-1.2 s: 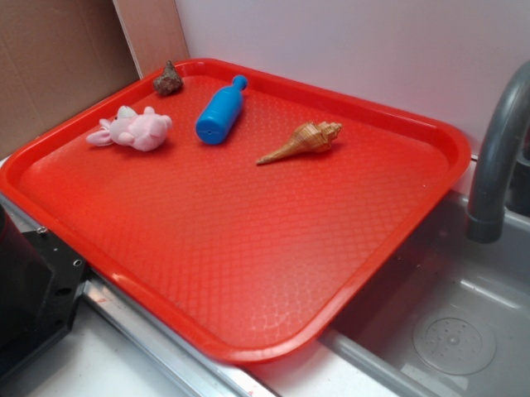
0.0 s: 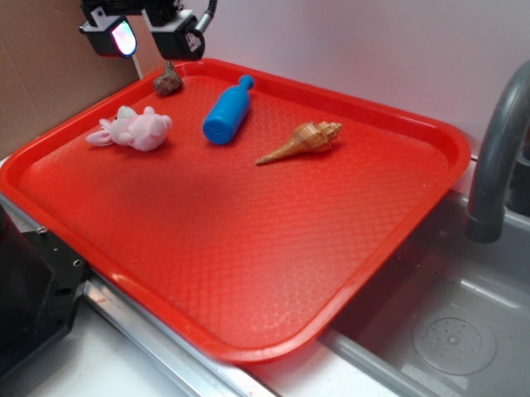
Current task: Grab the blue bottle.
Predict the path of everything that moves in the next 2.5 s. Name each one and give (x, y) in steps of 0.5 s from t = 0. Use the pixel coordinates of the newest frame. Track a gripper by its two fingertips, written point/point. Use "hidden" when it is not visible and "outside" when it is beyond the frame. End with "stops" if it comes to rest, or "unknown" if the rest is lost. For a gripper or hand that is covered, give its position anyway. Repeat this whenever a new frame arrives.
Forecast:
blue plastic bottle: (228, 112) (224, 112) (222, 112) (236, 107) (228, 95) (172, 47)
robot's right gripper: (135, 56)/(189, 57) (136, 56)/(190, 56) (195, 92)/(251, 87) (223, 114)/(275, 118) (217, 108)/(260, 109) (167, 55)/(207, 61)

